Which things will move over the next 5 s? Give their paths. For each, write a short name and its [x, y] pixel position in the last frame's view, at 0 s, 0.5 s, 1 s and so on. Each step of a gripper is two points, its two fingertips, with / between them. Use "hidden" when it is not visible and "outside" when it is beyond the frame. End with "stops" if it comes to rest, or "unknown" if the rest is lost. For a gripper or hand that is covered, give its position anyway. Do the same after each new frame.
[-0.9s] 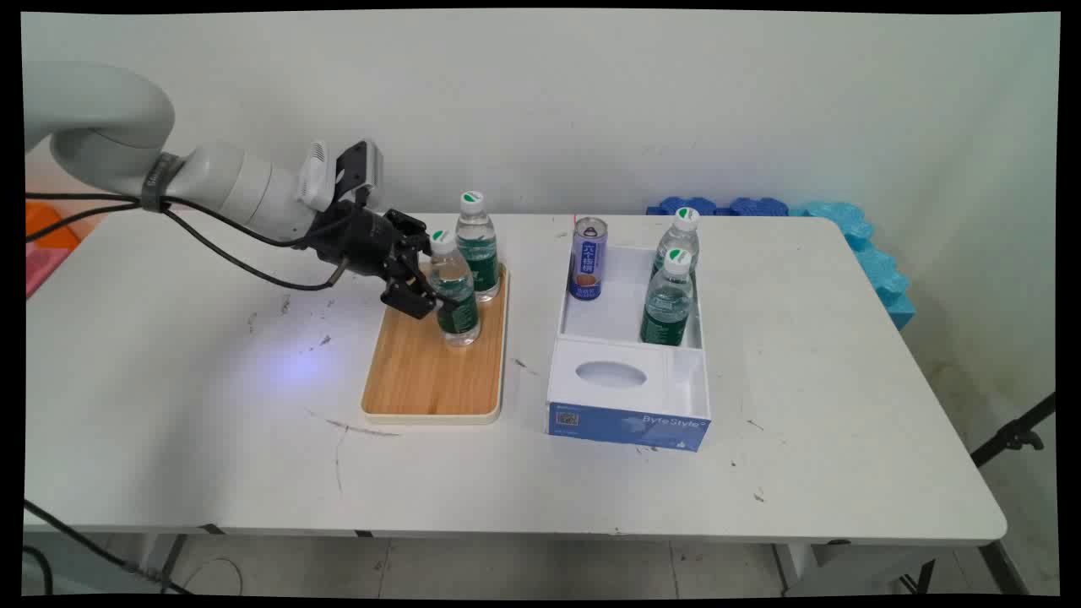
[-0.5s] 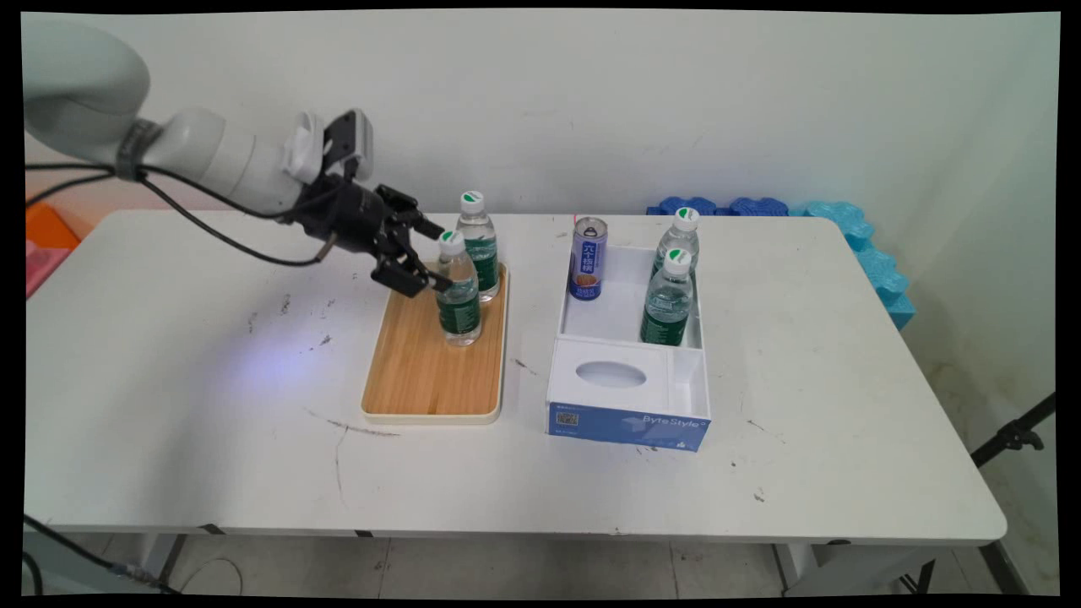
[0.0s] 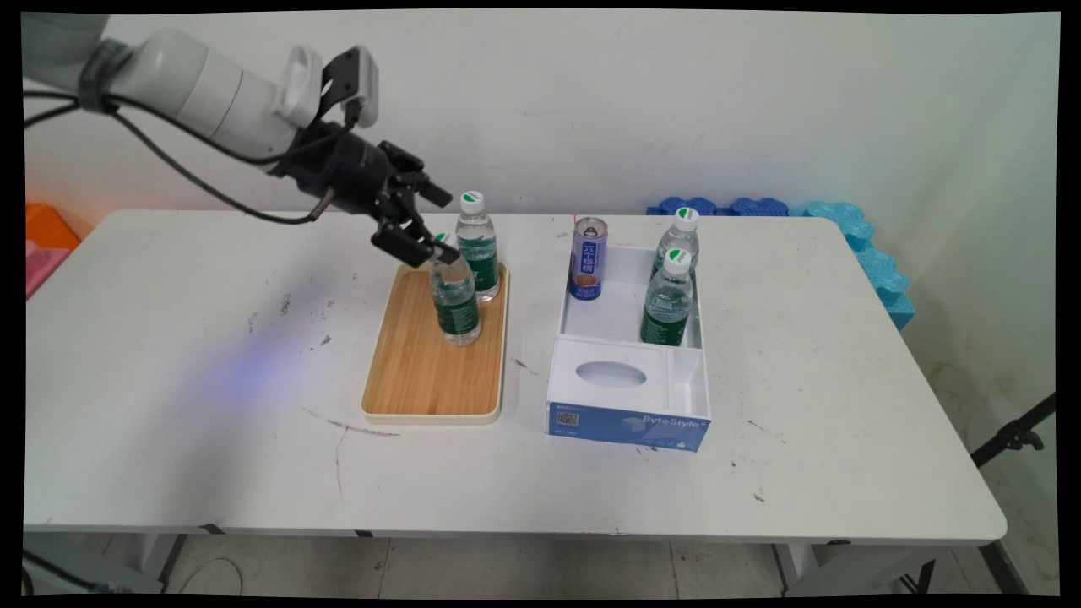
water bottle with green label: [667, 307] [667, 307] [667, 307] [667, 307] [667, 307] [670, 307] [673, 293] [662, 249] [572, 242] [466, 267] [425, 301]
black robot gripper: [459, 257]/[451, 201] [513, 252]/[503, 195] [583, 278]/[572, 224] [637, 302]/[628, 247] [666, 317]/[659, 261] [682, 318]/[676, 278] [691, 300]/[684, 268] [684, 259]/[675, 226] [592, 254]/[587, 221] [485, 277]/[482, 245] [444, 311]/[441, 278]

